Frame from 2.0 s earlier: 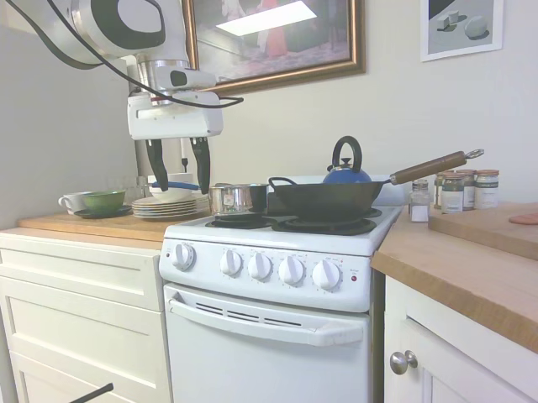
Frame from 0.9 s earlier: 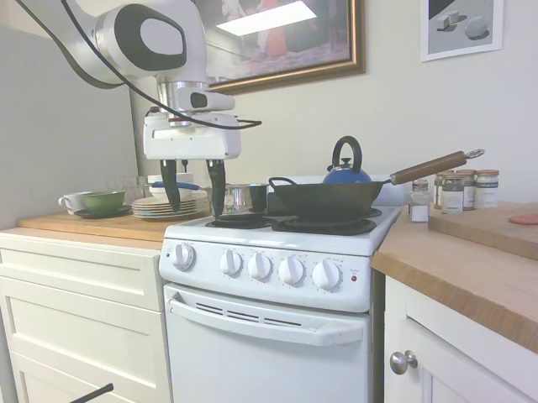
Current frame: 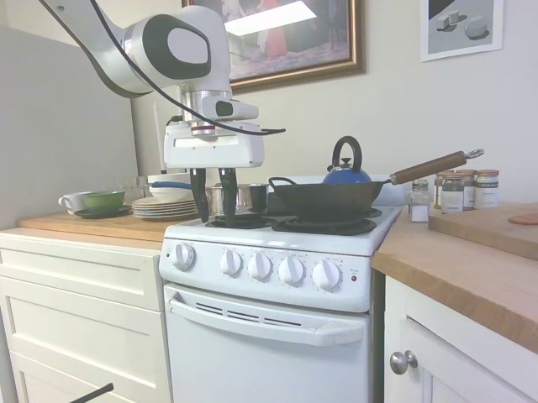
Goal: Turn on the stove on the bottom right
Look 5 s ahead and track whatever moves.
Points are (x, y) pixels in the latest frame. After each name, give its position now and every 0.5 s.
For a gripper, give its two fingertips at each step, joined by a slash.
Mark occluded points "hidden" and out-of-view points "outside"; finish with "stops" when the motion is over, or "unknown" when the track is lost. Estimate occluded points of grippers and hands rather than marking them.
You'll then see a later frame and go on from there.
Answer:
gripper: (227, 219)/(208, 217) (241, 226)/(238, 226) (267, 233)/(267, 233) (297, 246)/(297, 246) (313, 260)/(313, 260) (321, 267)/(321, 267) (328, 269)/(328, 269) (333, 268)/(333, 268) (330, 268)/(330, 268) (327, 263)/(327, 263) (317, 262)/(317, 262)

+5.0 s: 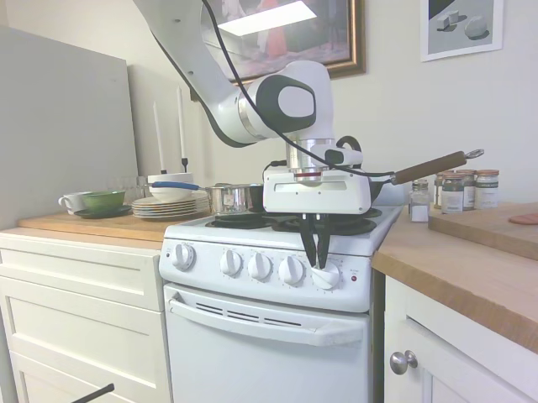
gripper: (317, 262)/(317, 262) (315, 262)/(315, 262) (311, 260)/(311, 260) (311, 261)/(311, 261) (311, 264)/(311, 264) (308, 274)/(308, 274) (310, 287)/(310, 287) (310, 295)/(310, 295) (309, 302)/(309, 302) (309, 306)/(309, 306) (312, 291)/(312, 291)

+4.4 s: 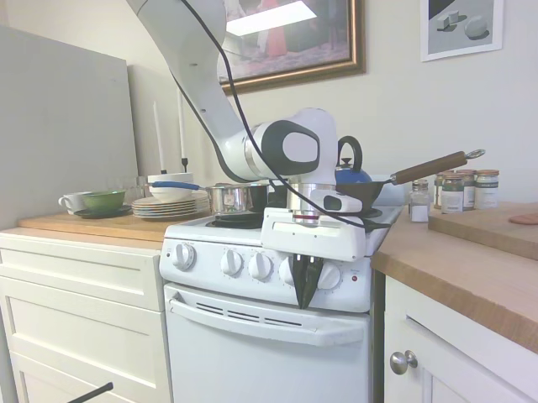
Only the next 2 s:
gripper: (308, 306)/(308, 306) (312, 296)/(312, 296) (304, 267)/(304, 267) (272, 246)/(272, 246) (255, 225)/(246, 225)

